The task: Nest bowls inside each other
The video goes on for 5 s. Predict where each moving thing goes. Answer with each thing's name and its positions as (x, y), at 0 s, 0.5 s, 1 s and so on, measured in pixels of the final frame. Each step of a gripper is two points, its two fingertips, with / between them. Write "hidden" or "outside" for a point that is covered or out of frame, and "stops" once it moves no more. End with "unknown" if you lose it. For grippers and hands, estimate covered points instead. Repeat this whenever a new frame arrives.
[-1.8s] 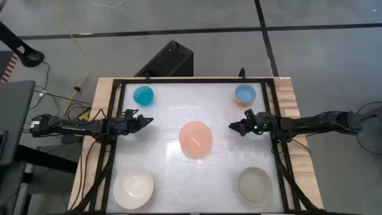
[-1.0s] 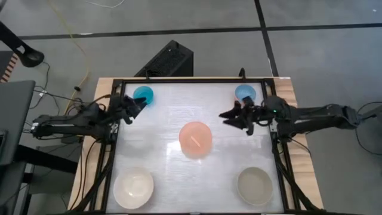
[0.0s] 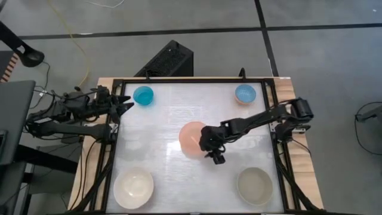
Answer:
pink bowl: (196, 140) (186, 138) (174, 140) (158, 153) (142, 166) (134, 182) (133, 187) stops
robot's left gripper: (132, 98)/(135, 103) (132, 97)/(135, 103) (130, 92)/(133, 98) (128, 86)/(131, 91) (128, 86)/(131, 91) (128, 86)/(131, 92) (129, 89)/(132, 95) (132, 122)/(134, 127) (128, 145)/(130, 151) (127, 161)/(128, 168) (133, 166)/(134, 174)
robot's right gripper: (204, 157)/(202, 150) (200, 152)/(200, 151) (176, 154)/(176, 154) (158, 179)/(158, 179) (144, 187)/(144, 187) (148, 193)/(146, 191) (145, 191)/(139, 183) (147, 171)/(142, 163) (174, 145)/(171, 135) (199, 142)/(198, 133) (204, 135)/(204, 125)

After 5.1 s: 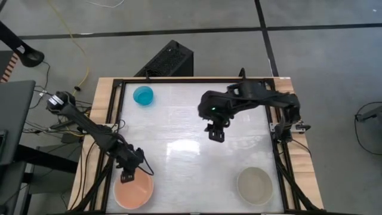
pink bowl: (133, 188) (156, 176) (175, 160) (185, 152) stops
white bowl: (134, 188) (156, 177) (175, 161) (185, 152) stops
grey-beige bowl: (255, 186) (255, 186) (255, 186) (255, 186) (255, 186) (255, 186) (255, 186) (255, 187) (254, 189) (251, 185) (218, 164)
robot's left gripper: (134, 169)/(134, 175) (156, 158)/(156, 159) (173, 139)/(174, 140) (181, 141)/(182, 142) (181, 136)/(184, 140) (174, 121)/(178, 125) (158, 108)/(161, 113) (153, 108)/(157, 112) stops
robot's right gripper: (206, 131)/(207, 121) (216, 128)/(217, 118) (220, 140)/(221, 129) (223, 147)/(225, 136) (225, 153)/(227, 142) (238, 176)/(242, 166) (244, 195)/(248, 187) (243, 202)/(247, 195) (241, 210)/(245, 202) (238, 202)/(238, 202) (207, 166)/(207, 166)

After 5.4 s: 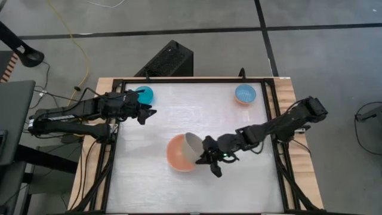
pink bowl: (184, 152) (186, 151) (187, 150) (187, 147) stops
white bowl: (184, 153) (186, 152) (187, 150) (187, 148) stops
grey-beige bowl: (195, 148) (191, 148) (187, 149) (186, 146) stops
small blue and orange bowl: (245, 94) (245, 94) (245, 94) (245, 94) (245, 94) (245, 94) (245, 94) (246, 94) (247, 94) (229, 101) (212, 111)
robot's right gripper: (195, 162)/(195, 162) (189, 166)/(189, 166) (186, 165)/(186, 157) (198, 150)/(200, 141) (213, 127)/(217, 121) (231, 112)/(237, 107) (236, 103)/(241, 99) (238, 104)/(242, 100) (239, 107)/(239, 106) (226, 101)/(226, 101) (212, 117)/(212, 117)

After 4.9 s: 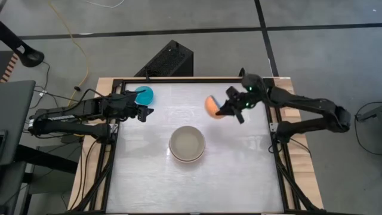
small blue and orange bowl: (215, 107) (197, 126) (188, 134) (187, 139) (188, 141) stops
small teal bowl: (143, 96) (143, 96) (143, 96) (143, 96) (143, 96) (143, 96) (143, 96) (143, 96) (147, 96) (165, 100) (174, 119)
robot's left gripper: (148, 107)/(153, 109) (148, 107)/(153, 109) (148, 107)/(153, 110) (148, 107)/(153, 110) (148, 106)/(153, 109) (146, 108)/(152, 111) (144, 109)/(150, 115) (146, 102)/(152, 106) (154, 108)/(155, 109) (168, 103)/(168, 103) (174, 123)/(174, 123)
robot's right gripper: (216, 112)/(216, 112) (198, 137)/(198, 137) (193, 145)/(193, 145) (191, 152)/(191, 152) (190, 154)/(189, 153) (188, 159)/(187, 156) (186, 145)/(185, 139) (213, 118)/(212, 111) (225, 115)/(224, 108) (222, 118)/(222, 111) (222, 118)/(222, 111)

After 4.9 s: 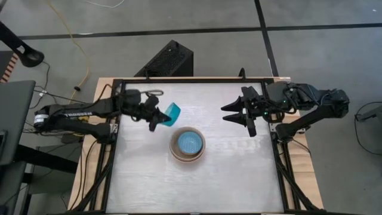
small teal bowl: (170, 115) (187, 135) (187, 140) (187, 140) (187, 140) (187, 140) (187, 140) (187, 140) (185, 141) stops
robot's left gripper: (171, 118)/(171, 118) (186, 142)/(186, 142) (188, 149)/(188, 149) (189, 148)/(189, 151) (196, 138)/(199, 150) (194, 136)/(199, 144) (186, 139)/(186, 139) (179, 140)/(179, 140) (179, 141)/(179, 141) (163, 123)/(163, 123) (148, 118)/(148, 118)
robot's right gripper: (222, 118)/(222, 111) (223, 118)/(222, 111) (226, 122)/(226, 114) (232, 118)/(231, 110) (232, 118)/(232, 111) (234, 123)/(233, 116) (233, 125)/(232, 118) (232, 124)/(232, 117) (231, 124)/(230, 117) (213, 140)/(214, 133) (207, 142)/(207, 139)

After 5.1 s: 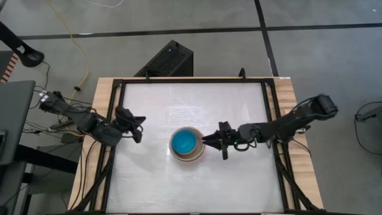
robot's left gripper: (147, 118)/(147, 118) (142, 119)/(142, 119) (140, 114)/(140, 114) (139, 116)/(139, 116) (140, 118)/(140, 118) (140, 118)/(140, 118) (140, 118)/(140, 118) (141, 121)/(141, 121) stops
robot's right gripper: (204, 142)/(204, 139) (196, 142)/(196, 140) (197, 149)/(197, 147) (203, 140)/(203, 139) (218, 132)/(218, 131) (224, 132)/(224, 131) (228, 135)/(228, 134) (227, 134)/(227, 133) (223, 125)/(222, 124) (238, 125)/(238, 125) (240, 127)/(240, 127)

